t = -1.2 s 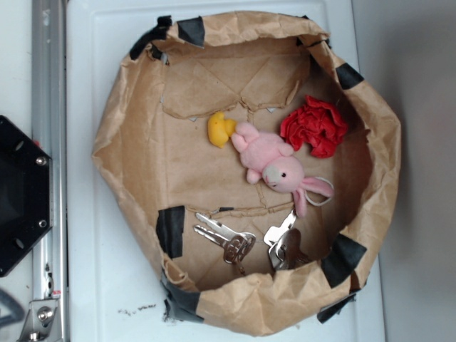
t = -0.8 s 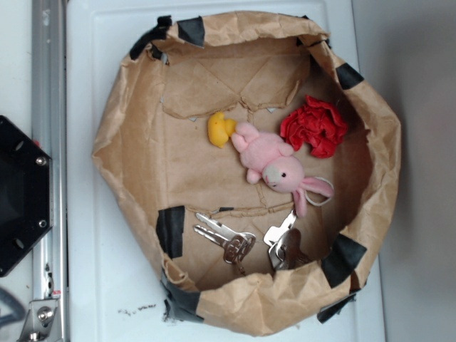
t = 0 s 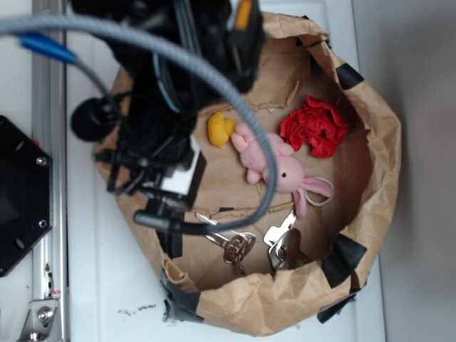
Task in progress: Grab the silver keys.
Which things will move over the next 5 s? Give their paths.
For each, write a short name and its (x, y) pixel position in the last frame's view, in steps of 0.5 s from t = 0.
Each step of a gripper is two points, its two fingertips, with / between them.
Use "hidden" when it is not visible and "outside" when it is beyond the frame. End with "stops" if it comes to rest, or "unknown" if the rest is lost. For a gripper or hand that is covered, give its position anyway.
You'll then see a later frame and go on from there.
black gripper: (158, 151)/(195, 162) (182, 169)/(218, 185) (215, 203)/(252, 218) (216, 222)/(253, 237) (213, 233)/(250, 247) (215, 237)/(252, 251) (228, 242)/(259, 254) (249, 244)/(267, 252) (264, 235)/(274, 240) (254, 204)/(264, 208) (245, 181)/(255, 185)

